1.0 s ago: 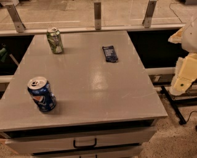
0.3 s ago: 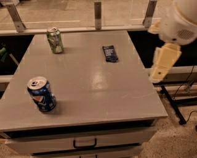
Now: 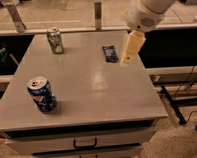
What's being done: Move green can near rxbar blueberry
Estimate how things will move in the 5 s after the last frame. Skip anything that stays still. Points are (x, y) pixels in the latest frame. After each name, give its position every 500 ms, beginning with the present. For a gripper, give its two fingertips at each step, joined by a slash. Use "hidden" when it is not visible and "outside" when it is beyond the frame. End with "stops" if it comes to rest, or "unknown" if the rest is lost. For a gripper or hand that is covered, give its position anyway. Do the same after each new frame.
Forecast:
green can: (55, 41) (55, 41) (55, 41) (55, 41) (55, 41) (55, 41) (55, 41) (56, 40) (64, 34) (64, 34) (73, 30)
robot gripper with yellow fingers: (124, 65)/(122, 18) (103, 58)/(103, 16) (88, 57)/(93, 18) (68, 57)/(76, 22) (51, 54)/(61, 23) (47, 51)/(58, 24) (43, 49)/(54, 27) (50, 43)/(54, 35) (58, 37)/(62, 29) (58, 37)/(62, 30) (66, 33)/(69, 26)

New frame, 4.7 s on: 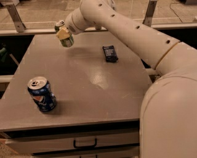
green can: (64, 34) (77, 28) (92, 21) (109, 20) (118, 24) (121, 30) (120, 34) (120, 37) stops
robot gripper with yellow fingers: (58, 37)/(62, 30) (70, 31)/(73, 24) (86, 23)/(88, 17) (102, 22)/(104, 16) (111, 25)/(113, 19) (114, 30)/(116, 24) (114, 34)/(116, 28) (113, 37)/(115, 30) (111, 37)/(115, 27) (114, 30)/(118, 18) (126, 11)/(127, 0)

